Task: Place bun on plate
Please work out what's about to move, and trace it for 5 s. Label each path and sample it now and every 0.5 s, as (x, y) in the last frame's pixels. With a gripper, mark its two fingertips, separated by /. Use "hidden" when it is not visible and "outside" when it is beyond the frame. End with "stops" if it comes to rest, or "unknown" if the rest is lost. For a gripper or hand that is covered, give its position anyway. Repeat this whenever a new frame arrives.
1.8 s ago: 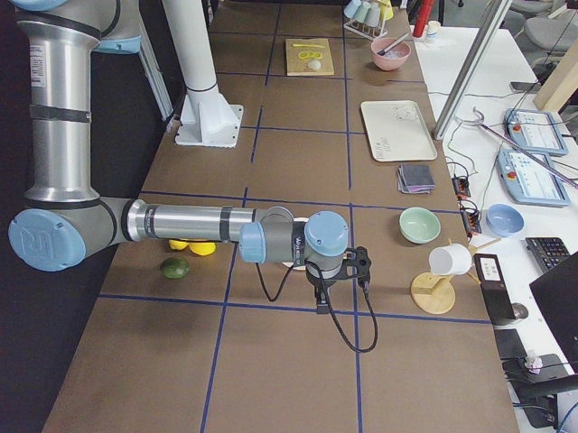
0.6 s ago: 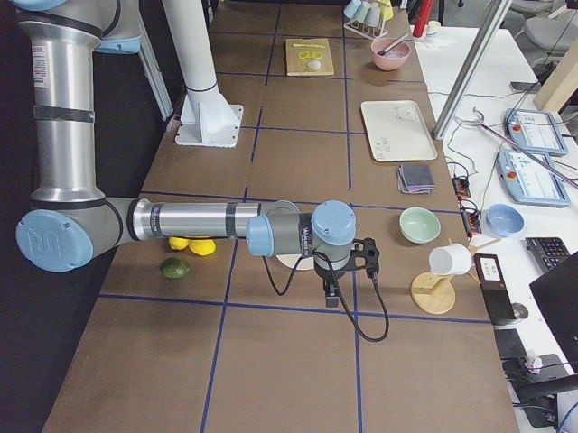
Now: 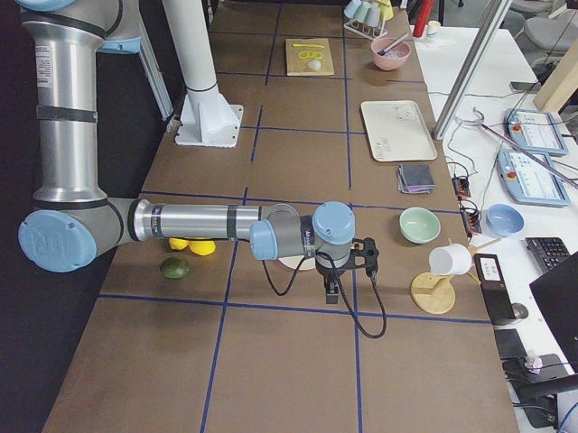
round cream plate: (303, 244) (303, 244) (303, 244) (303, 244) (303, 244) (303, 244) (317, 214) (330, 180) (337, 143) (330, 138) (324, 132)
robot's right gripper: (329, 264)/(331, 295) (329, 249)/(329, 276) (313, 246)/(311, 271) (304, 254)/(301, 279) (301, 257)/(298, 280) (300, 265)/(300, 270) (303, 252)/(302, 253) (323, 202)/(323, 203) (324, 159)/(324, 160) (311, 137)/(311, 138) (310, 139)/(310, 139)

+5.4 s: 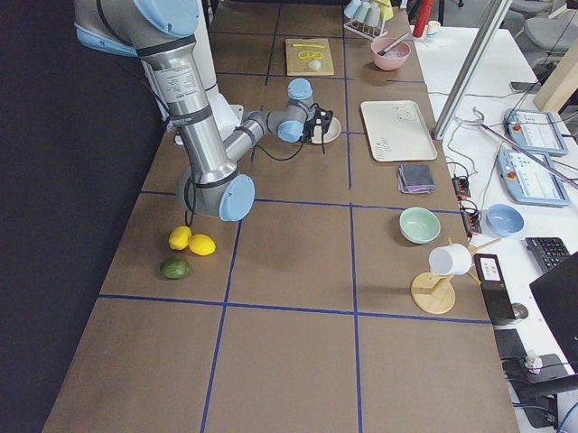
robot's left gripper: outside outside (327, 10)/(324, 17) (317, 34)/(315, 41) (308, 53)/(307, 63) (309, 58)/(307, 67) (310, 60)/(308, 69) (312, 60)/(309, 69) (313, 60)/(311, 69) stops
robot's right gripper: (311, 138)/(310, 140) (321, 124)/(314, 140) (335, 130)/(329, 148) (343, 152)/(343, 172) (344, 181)/(348, 203) (343, 186)/(347, 208) stops

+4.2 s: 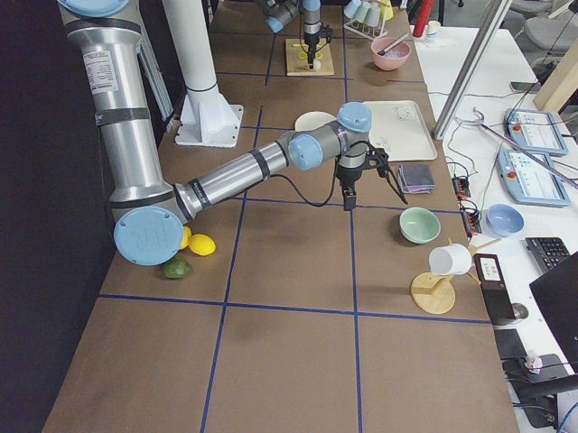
small white bun: (314, 64) (315, 63) (316, 63) (317, 65) (316, 79) (316, 93) (316, 106) (316, 118) (317, 127) stops
robot's left gripper: (314, 59)/(312, 67) (316, 61)/(315, 67) (316, 62)/(315, 66) (320, 59)/(319, 62) (327, 57)/(327, 60) (317, 80)/(318, 82) (316, 108)/(318, 111) (318, 120)/(319, 124) (317, 123)/(319, 128) (319, 112)/(323, 126) (329, 75)/(330, 89)
robot's right gripper: (343, 186)/(347, 209) (343, 186)/(347, 209) (343, 186)/(347, 209) (344, 186)/(348, 209) (345, 189)/(349, 212) (343, 204)/(348, 228) (344, 236)/(350, 264) (343, 248)/(348, 278) (342, 249)/(348, 279) (343, 249)/(348, 279) (339, 255)/(343, 285)

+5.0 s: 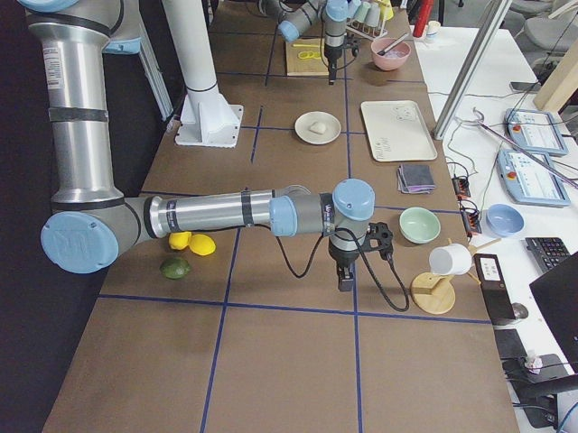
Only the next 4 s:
robot's left gripper: (330, 72)/(331, 86) (339, 35)/(336, 47) (345, 4)/(341, 13) outside/(332, 1) outside/(326, 2) stops
robot's right gripper: (338, 256)/(343, 286) (329, 271)/(332, 302) (324, 273)/(327, 304) stops

